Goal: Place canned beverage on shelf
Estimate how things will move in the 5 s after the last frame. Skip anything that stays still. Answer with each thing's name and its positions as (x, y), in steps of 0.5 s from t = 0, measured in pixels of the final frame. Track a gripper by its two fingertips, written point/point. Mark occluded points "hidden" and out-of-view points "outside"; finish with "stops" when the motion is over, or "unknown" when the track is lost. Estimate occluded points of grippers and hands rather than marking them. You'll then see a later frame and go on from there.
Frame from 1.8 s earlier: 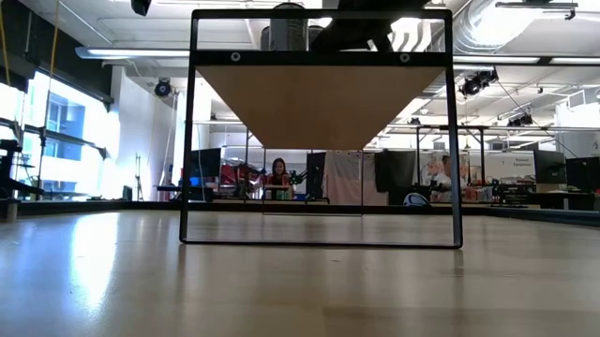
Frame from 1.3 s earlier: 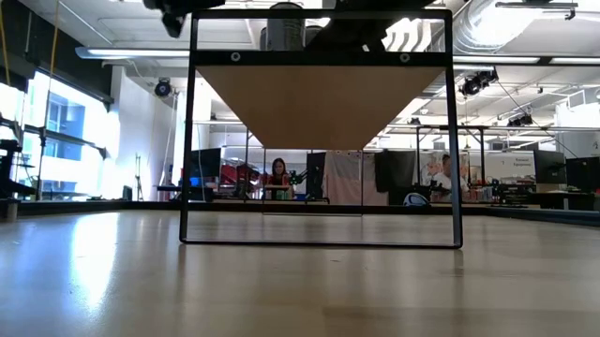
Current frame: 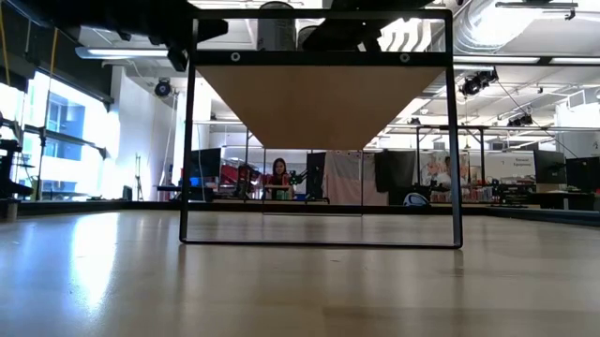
robot's left gripper: (228, 31)/(228, 31) (236, 56)/(236, 56) (249, 65)/(249, 65) (252, 60)/(252, 60) (231, 30)/(231, 30) outside outside outside outside outside outside
robot's right gripper: (305, 47)/(305, 47) (300, 42)/(300, 42) (296, 48)/(296, 48) (297, 49)/(297, 49) (315, 39)/(315, 39) (327, 25)/(327, 25) (329, 26)/(329, 26) outside outside (362, 4)/(362, 4) (362, 4)/(362, 4)

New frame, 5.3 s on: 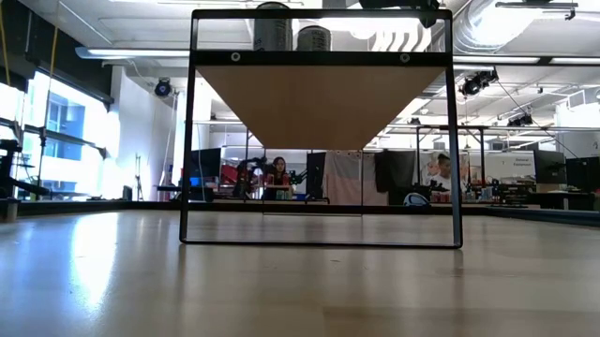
robot's left gripper: outside outside outside outside outside outside outside outside (291, 1)/outside stops
robot's right gripper: (362, 5)/(362, 5) (367, 12)/(367, 12) (368, 13)/(368, 13) (368, 13)/(368, 13) (368, 13)/(368, 13) outside outside outside outside outside (328, 1)/(328, 1)

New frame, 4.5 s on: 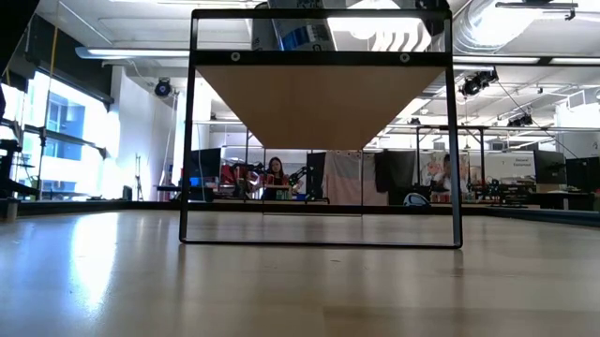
silver and blue beverage can: (300, 14) (294, 14) (289, 15) (288, 15) (291, 15) (294, 15) (295, 15) (293, 15) (288, 15) (301, 14) (320, 12)
robot's left gripper: (292, 3)/outside (294, 1)/outside outside outside outside outside (260, 1)/outside (267, 39)/(319, 12) (281, 36)/(306, 25) (300, 11)/outside (317, 7)/outside
robot's right gripper: outside (328, 1)/(328, 1) outside outside outside outside outside outside outside outside outside

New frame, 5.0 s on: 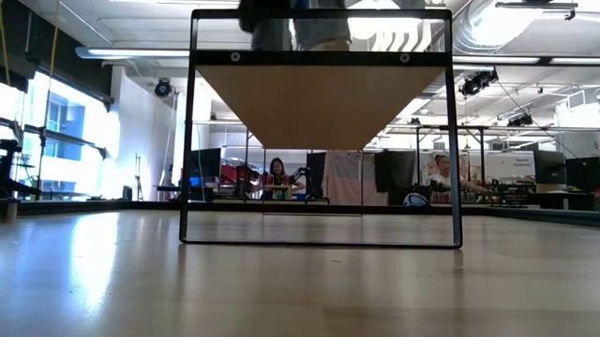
silver and blue beverage can: (320, 12) (307, 14) (294, 15) (284, 15) (280, 15) stops
robot's left gripper: (317, 7)/outside (315, 26)/(315, 1) (302, 17)/outside (295, 22)/outside (290, 12)/outside outside outside outside outside outside outside
robot's right gripper: outside outside outside outside outside outside outside (450, 9)/(433, 53) (413, 32)/(414, 66) (430, 40)/(421, 76) (452, 45)/(434, 81)

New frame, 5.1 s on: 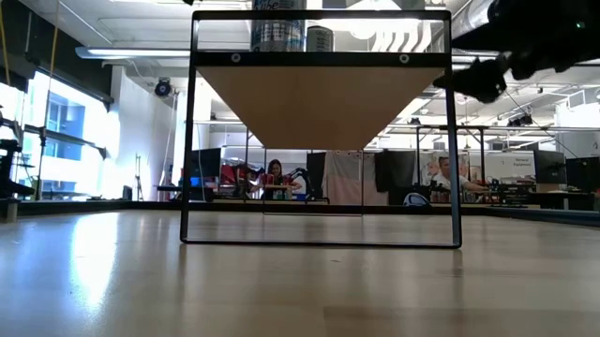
silver and blue beverage can: hidden hidden hidden hidden hidden hidden hidden (352, 14) (353, 14) (371, 20) (384, 20)
robot's left gripper: outside outside outside outside (245, 7)/outside (245, 2)/outside outside outside outside outside outside
robot's right gripper: (451, 44)/(432, 81) (422, 39)/(404, 72) (415, 47)/(396, 80) (414, 44)/(396, 81) (401, 65)/(389, 83) (378, 70)/(373, 80) (381, 40)/(376, 55) outside outside outside/(381, 14) (373, 0)/(381, 27)

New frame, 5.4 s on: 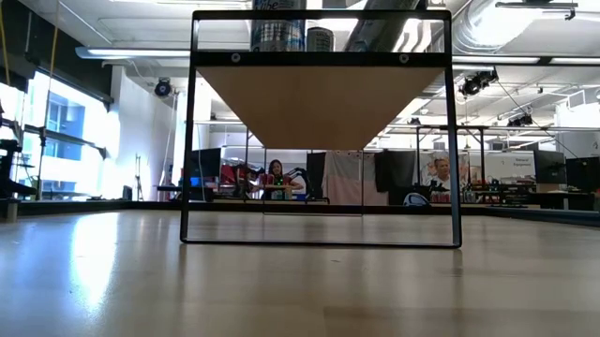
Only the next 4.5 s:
silver and blue beverage can: (381, 20) (370, 23) (376, 21) (379, 20) (377, 20) (370, 20) (365, 20) stops
robot's left gripper: outside outside outside outside (312, 2)/(312, 2) outside outside outside outside outside
robot's right gripper: outside/(382, 26) (367, 4)/(375, 35) outside/(375, 27) outside/(375, 25) outside/(359, 21) outside/(356, 22) outside/(346, 16) outside/(333, 12) outside outside

